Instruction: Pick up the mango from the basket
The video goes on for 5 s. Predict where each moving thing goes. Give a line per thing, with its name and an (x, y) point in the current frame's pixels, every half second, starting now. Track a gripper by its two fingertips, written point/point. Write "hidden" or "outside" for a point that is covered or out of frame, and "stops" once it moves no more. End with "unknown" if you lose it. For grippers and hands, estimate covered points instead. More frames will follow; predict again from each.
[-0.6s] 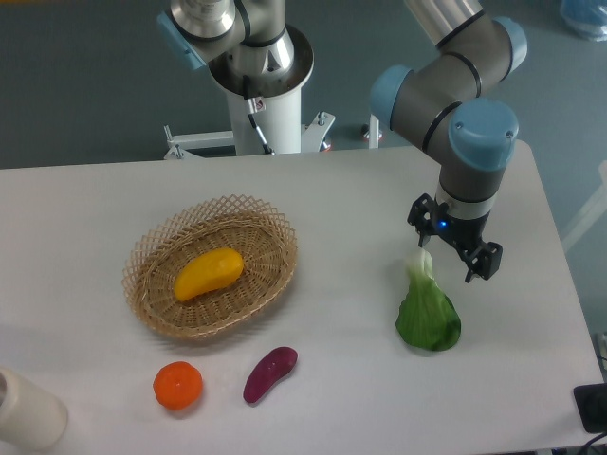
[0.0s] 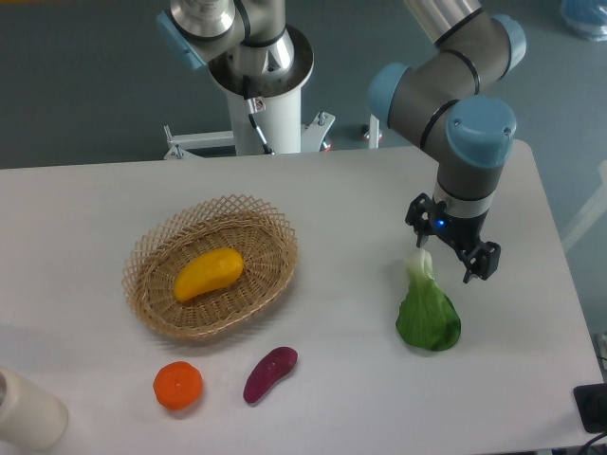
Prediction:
yellow mango: (209, 274) (209, 274) (209, 274) (209, 274) (209, 274) (209, 274) (209, 274) (209, 274) (211, 278) (219, 280) (248, 290)
gripper: (468, 278)/(424, 245) (449, 286)/(405, 254) (419, 302)/(373, 273) (365, 316)/(319, 286) (282, 308)/(245, 274) (243, 295)/(211, 258) (232, 293)/(202, 256) (227, 293)/(196, 257) (223, 288)/(201, 263) (221, 282)/(208, 268) (252, 291)/(238, 278)

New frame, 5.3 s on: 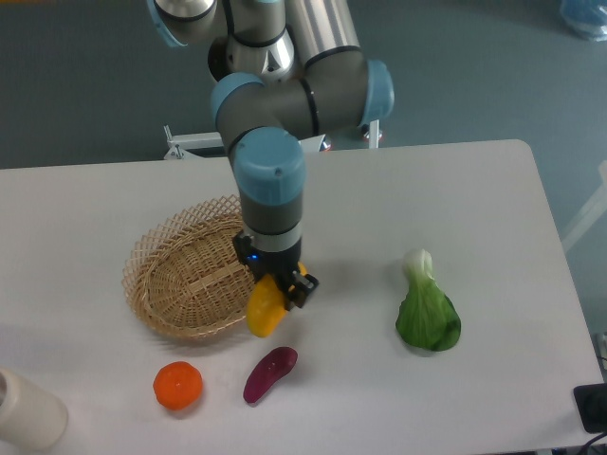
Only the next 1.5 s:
yellow mango: (273, 300) (332, 302) (380, 301) (405, 295)
gripper: (285, 299)/(268, 287) (346, 307)/(326, 294) (402, 299)/(384, 286) (418, 300)/(399, 287)

